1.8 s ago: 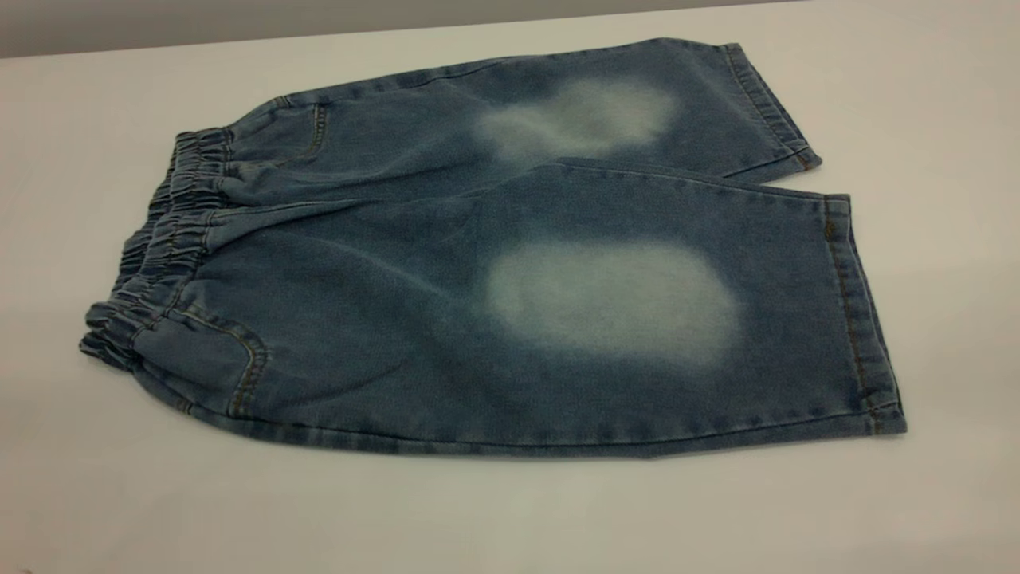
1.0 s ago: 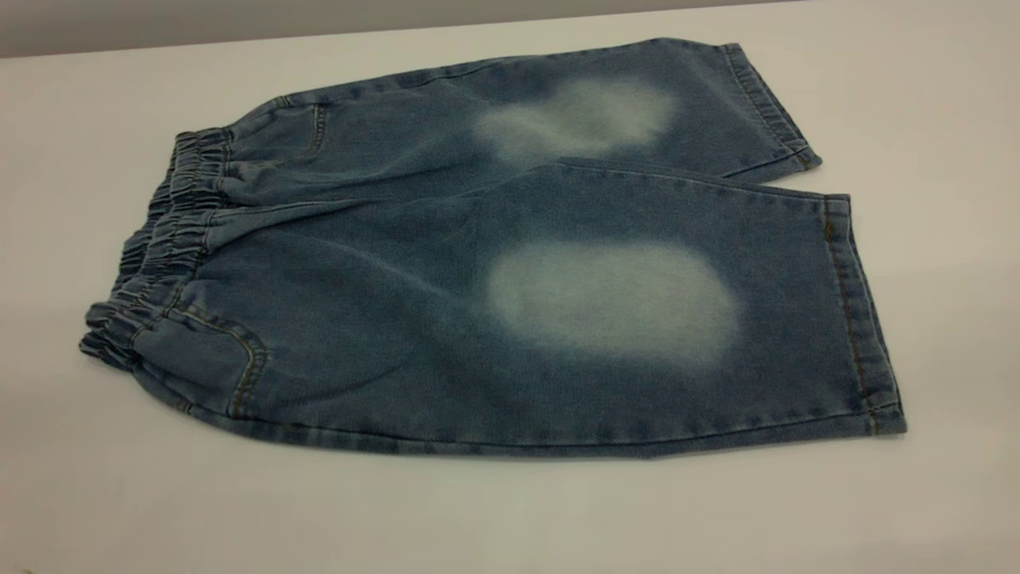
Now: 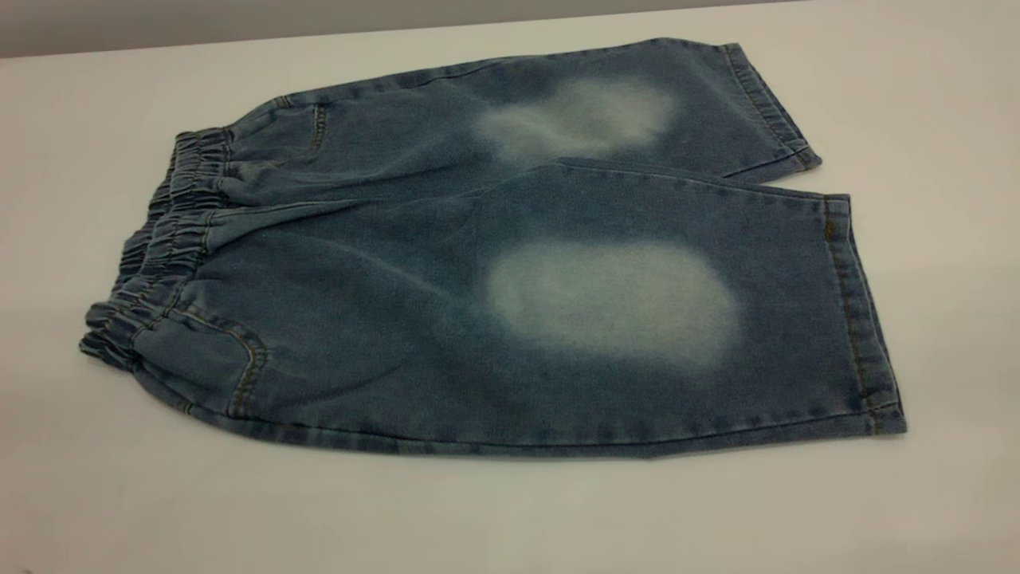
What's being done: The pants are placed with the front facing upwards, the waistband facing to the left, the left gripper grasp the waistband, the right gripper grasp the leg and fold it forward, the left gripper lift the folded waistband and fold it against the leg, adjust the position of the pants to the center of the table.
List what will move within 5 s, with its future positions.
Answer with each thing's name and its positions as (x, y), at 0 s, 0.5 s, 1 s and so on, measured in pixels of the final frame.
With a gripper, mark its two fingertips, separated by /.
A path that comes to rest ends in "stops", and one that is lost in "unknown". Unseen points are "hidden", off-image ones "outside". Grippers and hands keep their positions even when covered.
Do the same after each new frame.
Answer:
robot's left gripper: outside outside outside outside outside (20, 369)/(71, 321) (89, 403)/(131, 352) (103, 412)/(144, 361) (110, 385)/(144, 338) (135, 384)/(166, 336) (150, 407)/(178, 362)
robot's right gripper: outside outside outside outside (1002, 121)/outside (967, 115)/outside stops

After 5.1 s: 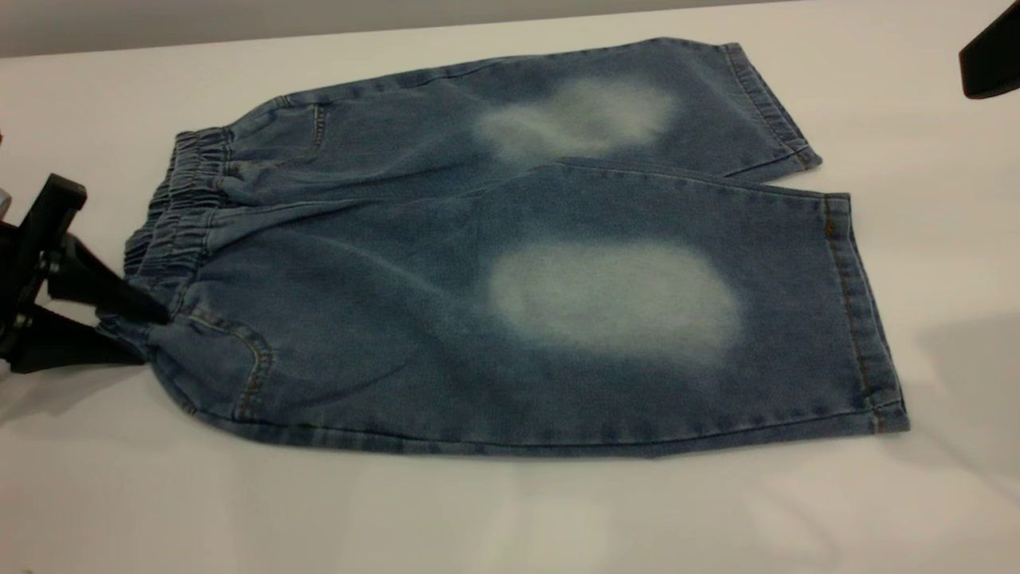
blue denim pants: (504, 263) (499, 260) (496, 257) (495, 256) (494, 255) (488, 254) (488, 254) (489, 259) (491, 266) (491, 265) (486, 279)
robot's left gripper: (153, 405)/(174, 371) (142, 344)/(150, 332) (142, 296)/(149, 283) (147, 288)/(153, 274) (151, 275)/(157, 262) (150, 276)/(157, 263) (151, 276)/(157, 262) (150, 278)/(157, 264) (150, 294)/(156, 280) (83, 324)/(93, 310) outside/(12, 334)
robot's right gripper: (967, 111)/outside (947, 246)/(1010, 277) (882, 386)/(941, 417) (803, 442)/(851, 480) (789, 419)/(836, 454) (756, 365)/(795, 400) (761, 373)/(796, 404) (774, 384)/(776, 386) (789, 423)/(792, 425) (849, 352)/(851, 353) (1014, 282)/(1016, 284)

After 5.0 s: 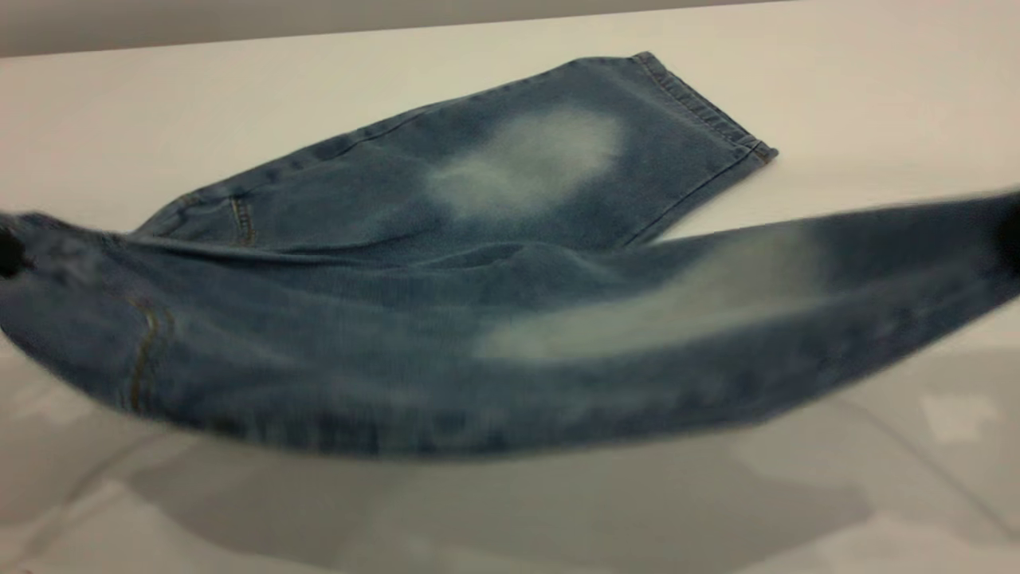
blue denim pants: (486, 279) (452, 186) (402, 140) (357, 118) (330, 136) (321, 145) (314, 147) (306, 148) (301, 139) (307, 155) (306, 155)
robot's left gripper: outside/(12, 334) (35, 171)/(42, 151) (6, 32)/(6, 9) outside (0, 139)/(0, 120) outside outside outside outside outside outside
robot's right gripper: (1014, 282)/(1016, 284) (962, 31)/(964, 32) outside outside outside (626, 16)/(628, 17) (625, 57)/(627, 58) (623, 21)/(625, 22) outside (638, 24)/(640, 25) outside/(619, 1)

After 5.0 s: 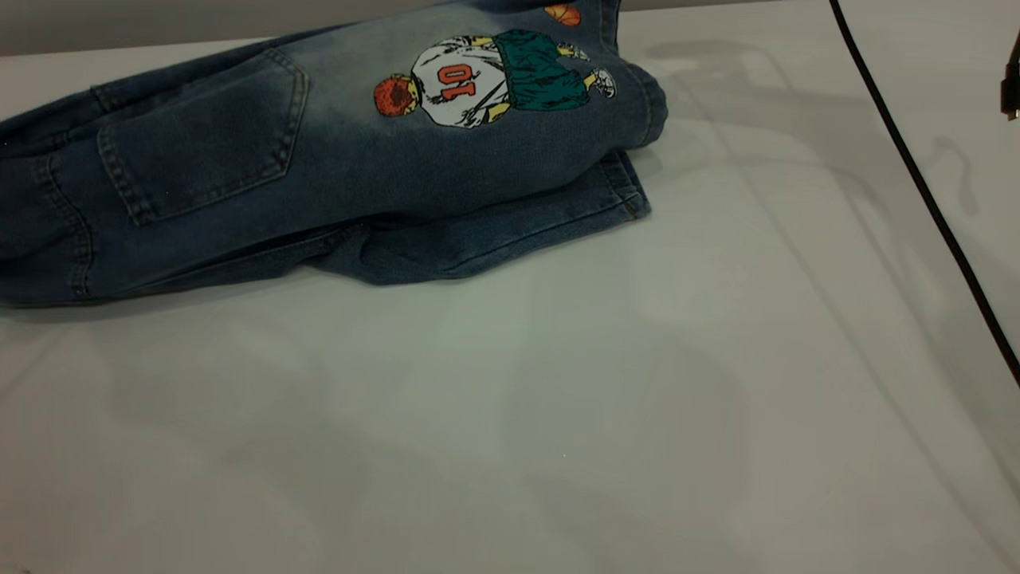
blue denim pants: (306, 155) (311, 144) (390, 151) (391, 155) (387, 159) (387, 159) (387, 159) (389, 159) (389, 159) (382, 160) (370, 164)
robot's left gripper: outside outside outside/(8, 104) outside/(25, 94) outside/(15, 144) outside outside (35, 248)/(50, 192) (66, 245)/(79, 199) (83, 204)/(90, 188) (44, 127)/(55, 111)
robot's right gripper: outside/(619, 1) outside outside (602, 16)/(610, 21) outside outside outside outside outside outside/(468, 22) (305, 113)/(356, 135)

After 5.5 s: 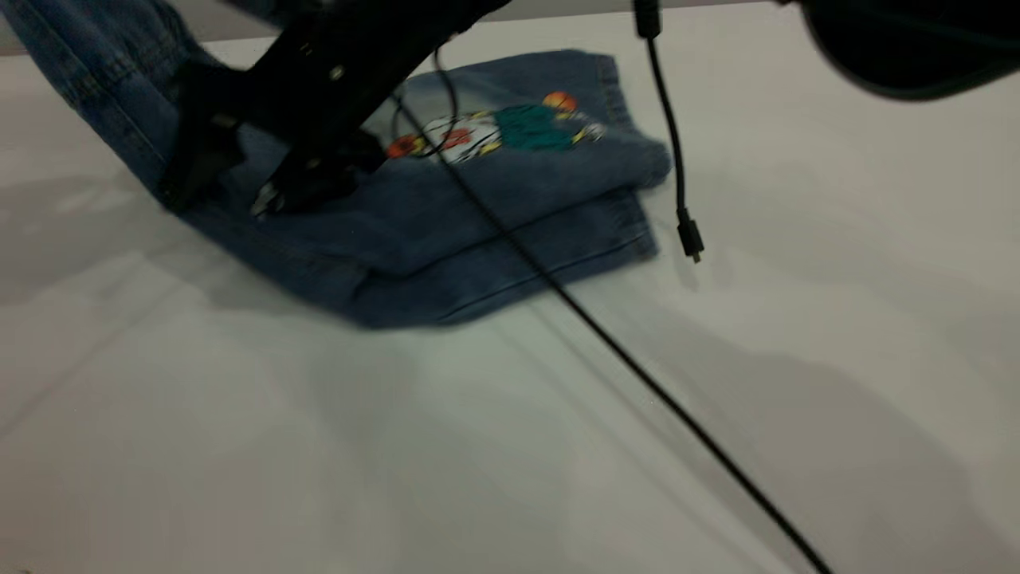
blue denim pants: (359, 167) (321, 192) (323, 199) (362, 202) (369, 204) (416, 210) (449, 221) (470, 232) (479, 242) stops
robot's left gripper: (61, 8)/outside outside outside outside outside outside outside (533, 88)/(552, 79) (554, 178)/(584, 172) (529, 154)/(598, 163) (468, 37)/(528, 62)
robot's right gripper: (172, 210)/(235, 224) (165, 196)/(228, 212) (287, 173)/(340, 177) (295, 228)/(348, 229) (380, 138)/(428, 141) outside outside outside outside outside outside

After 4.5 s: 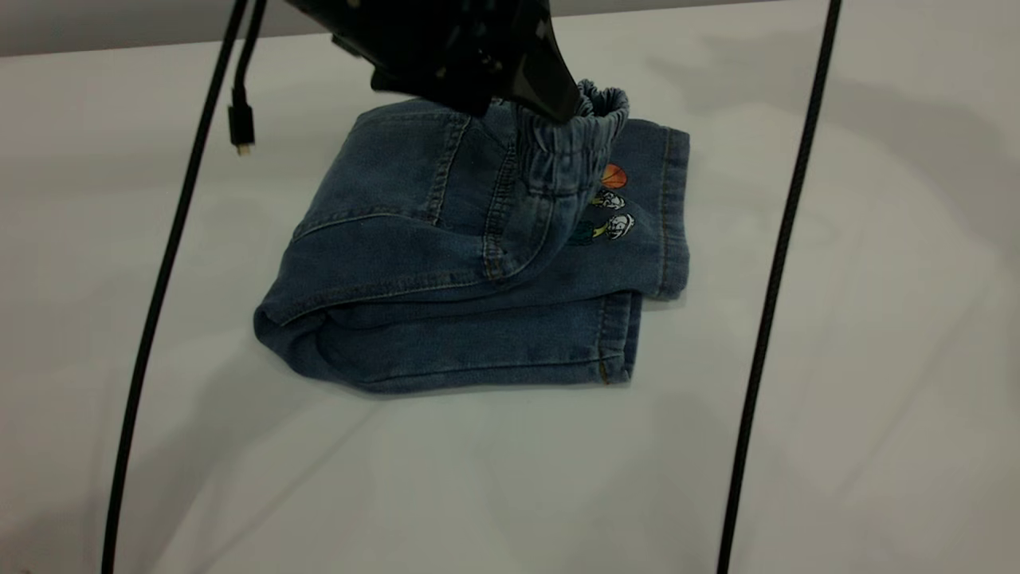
blue denim pants: (484, 247) (481, 247) (481, 247) (481, 247) (481, 247) (481, 247) (480, 248) (523, 291) (543, 293) stops
robot's left gripper: (528, 152)/(596, 162) (459, 26)/(520, 51) outside outside stops
robot's right gripper: outside outside outside outside outside (441, 153)/(508, 166) (400, 272)/(459, 293) (457, 358)/(515, 358) (474, 297)/(534, 287) outside outside

